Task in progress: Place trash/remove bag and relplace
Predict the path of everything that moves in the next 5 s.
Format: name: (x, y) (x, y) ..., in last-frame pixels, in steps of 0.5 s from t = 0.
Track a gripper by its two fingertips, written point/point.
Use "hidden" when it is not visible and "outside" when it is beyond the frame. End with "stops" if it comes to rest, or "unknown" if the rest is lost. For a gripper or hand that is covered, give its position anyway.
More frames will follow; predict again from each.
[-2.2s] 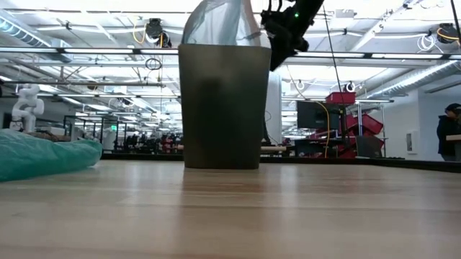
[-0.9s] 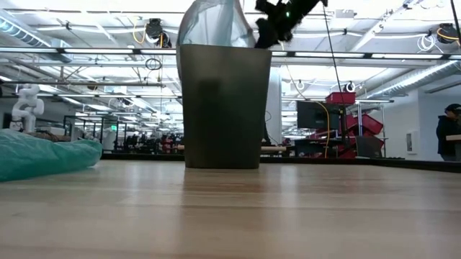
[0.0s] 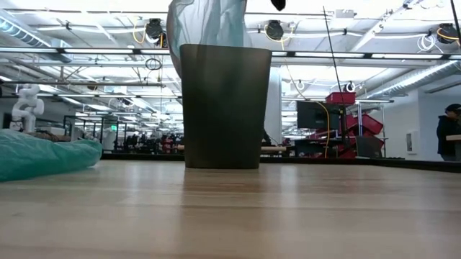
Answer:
robot's left gripper: outside outside outside outside outside (175, 9)/outside (172, 3)/(172, 3) outside outside outside outside

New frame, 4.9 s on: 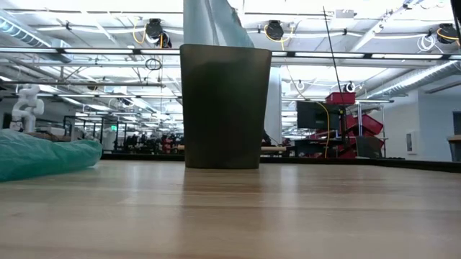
robot's right gripper: outside outside outside (205, 13)/(205, 13) outside outside outside outside outside outside outside

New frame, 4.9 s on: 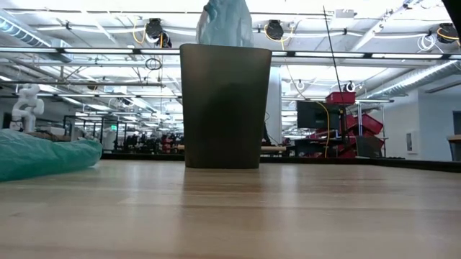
robot's left gripper: outside outside outside outside (170, 4)/(170, 4) (160, 14)/(160, 14) (167, 11)/(167, 11) (166, 14)/(166, 14) (174, 9)/(174, 9) outside outside
robot's right gripper: outside outside (248, 3)/(252, 9) outside outside outside (225, 4)/(234, 18) (202, 31)/(204, 35) outside outside outside

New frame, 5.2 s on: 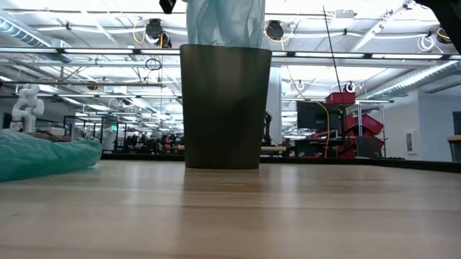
translucent blue trash bag with drawstring: (225, 68) (225, 68) (224, 68) (223, 67) (223, 67) (223, 67) (223, 66) (220, 61) (219, 59) stops

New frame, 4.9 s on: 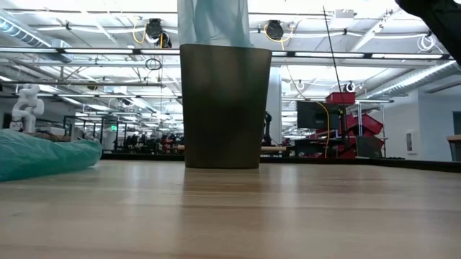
translucent blue trash bag with drawstring: (218, 58) (215, 58) (214, 58) (214, 57) (217, 56) (223, 55) (221, 56) (219, 57) (220, 58) (218, 63) (205, 68)
robot's right gripper: outside outside outside outside outside outside outside (232, 22)/(240, 33) outside/(255, 7) outside/(240, 16) (176, 30)/(181, 35)

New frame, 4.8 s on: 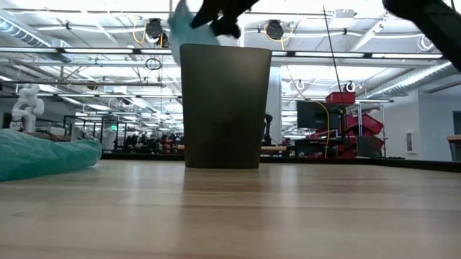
translucent blue trash bag with drawstring: (207, 76) (200, 58) (223, 18) (287, 18) (316, 43) (322, 86) (347, 111) (358, 109) (338, 116) (341, 132) (339, 132)
robot's right gripper: (190, 23)/(199, 35) (172, 12)/(172, 12) outside outside outside (305, 8)/(305, 8) (339, 15)/(339, 15) (306, 44)/(306, 44) (307, 47)/(307, 47) (319, 98)/(319, 98) (347, 137)/(347, 137)

